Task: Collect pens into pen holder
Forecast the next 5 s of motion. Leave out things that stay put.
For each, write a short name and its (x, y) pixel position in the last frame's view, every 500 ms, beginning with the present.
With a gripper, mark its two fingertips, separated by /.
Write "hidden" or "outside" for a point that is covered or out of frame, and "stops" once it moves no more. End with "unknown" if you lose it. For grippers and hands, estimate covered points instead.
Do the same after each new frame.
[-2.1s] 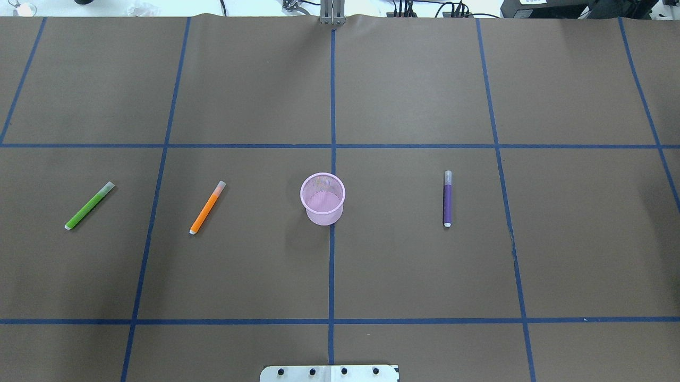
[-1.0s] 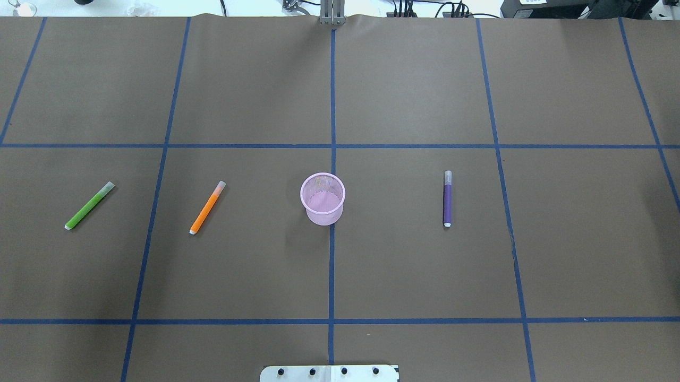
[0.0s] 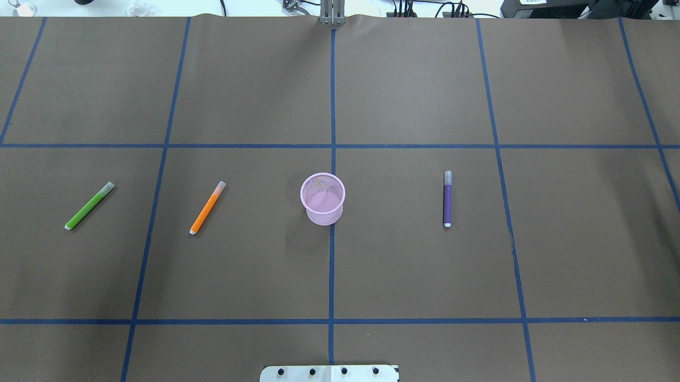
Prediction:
yellow pen: hidden (651, 131) (549, 116) (448, 116) (376, 133) (344, 149) (332, 162) (329, 179) (327, 190) stops
robot's left gripper: outside outside outside (3, 170)/(30, 183) (14, 167)/(40, 180) (14, 166)/(41, 180) (14, 166)/(40, 180) (14, 166)/(40, 180) (20, 154)/(51, 171) (62, 179)/(90, 199) (90, 190)/(112, 209)
robot's right gripper: outside (648, 120)/(655, 120) (545, 102)/(552, 104) (446, 104)/(454, 107) (372, 125)/(380, 128) (339, 142)/(347, 144) (330, 157)/(338, 158) (327, 171)/(335, 172) (315, 164)/(357, 170) (404, 145)/(447, 150) (463, 146)/(506, 147)

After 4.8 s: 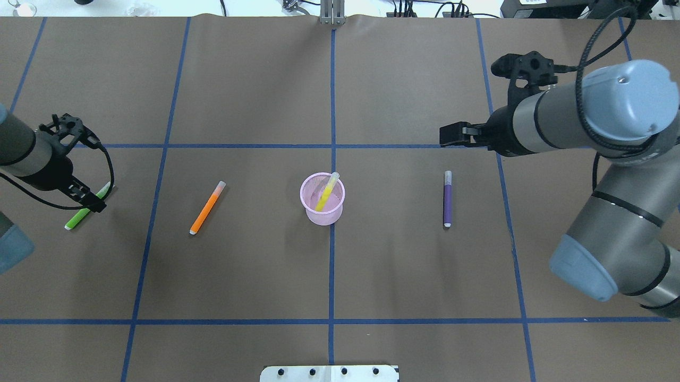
green pen: (89, 206) (89, 206) (89, 206) (90, 205) (92, 205) (101, 200) (138, 182) (211, 175) (285, 172) (316, 164) (325, 175)
robot's left gripper: (81, 189)/(105, 209) (88, 190)/(107, 211) (83, 189)/(107, 213) (93, 186)/(116, 206) (100, 194)/(110, 203) (104, 190)/(109, 194) (129, 167)/(135, 170) (218, 163)/(225, 166) (293, 154)/(301, 157) (319, 144)/(327, 148) (323, 145)/(331, 149)
robot's right gripper: (444, 143)/(487, 145) (470, 148)/(512, 149) (472, 150)/(514, 150) (471, 150)/(513, 151) (470, 150)/(511, 150) (470, 149)/(512, 150) (481, 148)/(523, 148) (504, 145)/(546, 144) (517, 143)/(559, 141) stops

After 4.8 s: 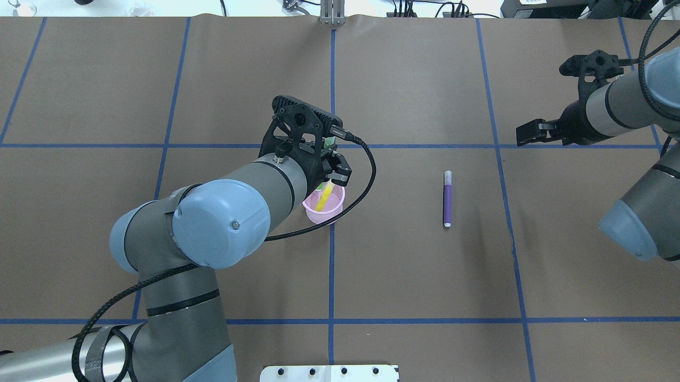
green pen: (325, 169) (325, 181) (325, 188) stops
purple pen: (447, 198) (447, 198) (447, 198) (447, 198) (447, 198) (447, 198) (447, 198) (441, 199) (425, 177) (394, 157) (362, 149)
robot's left gripper: (325, 145)/(333, 148) (325, 146)/(333, 150) (324, 154)/(338, 160) (298, 139)/(343, 158) (247, 108)/(289, 124) (224, 92)/(265, 106) (224, 93)/(265, 108) (224, 93)/(265, 107) (220, 92)/(262, 107) (177, 106)/(215, 127) (150, 114)/(183, 139)
robot's right gripper: (519, 142)/(561, 141) (522, 140)/(563, 140) (522, 141)/(564, 141) (507, 151)/(547, 151) (459, 177)/(496, 180) (430, 179)/(467, 184) (432, 186)/(458, 191) (438, 193)/(445, 194) (430, 179)/(437, 181) (397, 145)/(404, 148) (345, 132)/(352, 136)

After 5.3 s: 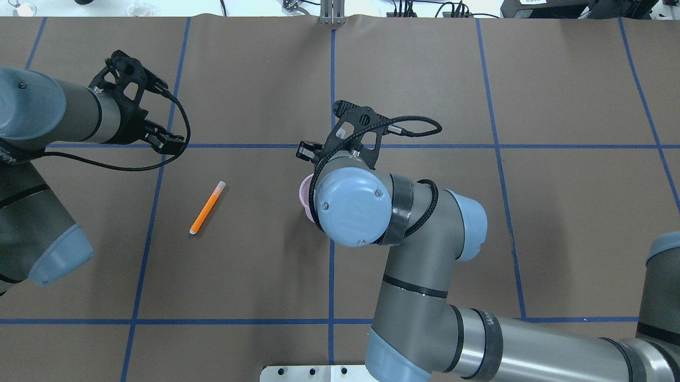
orange pen: (207, 208) (207, 208) (207, 208) (207, 208) (207, 208) (207, 208) (207, 208) (207, 208) (208, 207) (229, 190) (272, 172)
robot's left gripper: (149, 117)/(182, 141) (150, 116)/(183, 140) (153, 126)/(184, 150) (148, 149)/(182, 171) (170, 177)/(204, 194) (192, 186)/(222, 202) (196, 192)/(222, 208) (207, 195)/(225, 207) (214, 198)/(219, 202) (231, 178)/(237, 181) (275, 157)/(282, 160)
robot's right gripper: (330, 151)/(337, 154) (329, 162)/(337, 164) (319, 163)/(342, 169) (337, 157)/(375, 168) (402, 137)/(444, 148) (477, 132)/(521, 139) (495, 134)/(539, 140) stops

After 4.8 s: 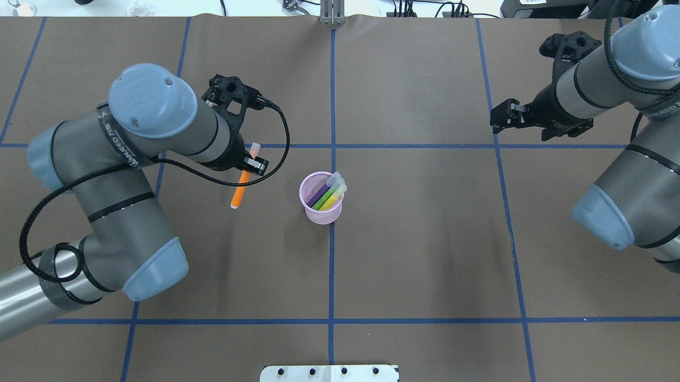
orange pen: (244, 176) (300, 169) (318, 167) (324, 172) (321, 182) (317, 185) stops
robot's left gripper: (248, 165)/(255, 168) (303, 157)/(311, 160) (323, 157)/(331, 160) (323, 159)/(330, 161) (318, 161)/(333, 165) (283, 143)/(326, 153) (172, 111)/(214, 118) (37, 90)/(77, 105) outside outside outside
robot's right gripper: (496, 130)/(541, 136) (498, 130)/(542, 136) (498, 131)/(542, 136) (497, 129)/(541, 135) (498, 129)/(541, 135) (507, 123)/(552, 128) (565, 111)/(610, 112) (671, 99)/outside outside outside outside

